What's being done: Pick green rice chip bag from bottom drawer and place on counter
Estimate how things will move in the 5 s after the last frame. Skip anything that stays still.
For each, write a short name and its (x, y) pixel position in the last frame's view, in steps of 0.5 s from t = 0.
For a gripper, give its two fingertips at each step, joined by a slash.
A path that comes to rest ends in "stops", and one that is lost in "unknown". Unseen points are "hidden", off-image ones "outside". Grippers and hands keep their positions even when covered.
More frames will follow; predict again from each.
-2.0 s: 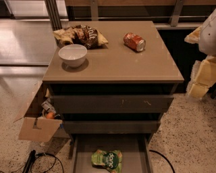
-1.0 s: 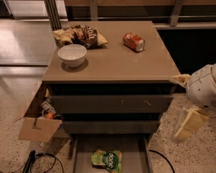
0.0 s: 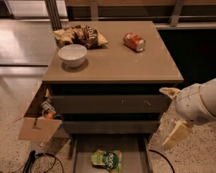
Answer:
robot gripper: (160, 90)/(163, 148) (156, 102)/(156, 156) (151, 112)/(149, 162) (144, 121)/(141, 165) (139, 122)/(138, 164) (134, 123)/(132, 165) (129, 126)/(126, 167) (123, 135)/(122, 172) (120, 139)/(118, 172) (118, 140)/(116, 172) (116, 142)/(114, 172)

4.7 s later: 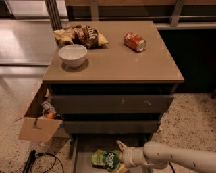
robot gripper: (117, 141)/(115, 172) (116, 142)/(114, 172) (115, 142)/(112, 172) (113, 144)/(111, 172) (113, 147)/(111, 172) (112, 150)/(109, 172) (110, 151)/(107, 172) (109, 154)/(103, 171) (108, 155)/(102, 170) stops

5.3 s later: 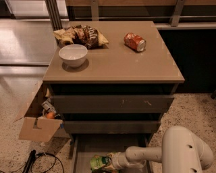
green rice chip bag: (106, 163) (107, 161) (111, 157) (114, 154) (116, 155) (118, 155) (121, 153) (123, 148) (124, 146) (120, 139) (119, 126)
robot gripper: (107, 155)/(102, 168) (108, 153)/(104, 166) (110, 148)/(107, 162) (113, 145)/(112, 159) (115, 146)/(115, 161) (117, 146)/(119, 163) (120, 143)/(123, 162) (123, 138)/(126, 158) (124, 137)/(128, 157) (120, 129)/(124, 149) (118, 114)/(122, 134)

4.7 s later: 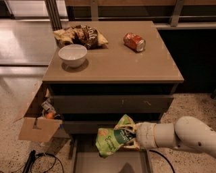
green rice chip bag: (119, 137) (120, 119) (122, 110) (124, 100) (128, 76) (131, 52) (129, 49) (128, 50) (128, 51) (129, 53) (129, 55)
robot gripper: (119, 126)/(123, 147) (119, 107)/(122, 127) (120, 98)/(124, 118) (121, 88)/(126, 108) (124, 64)/(130, 85) (129, 38)/(132, 59) (127, 35)/(131, 56) (126, 36)/(129, 55) (126, 37)/(129, 56) (127, 40)/(129, 57) (128, 42)/(129, 58)

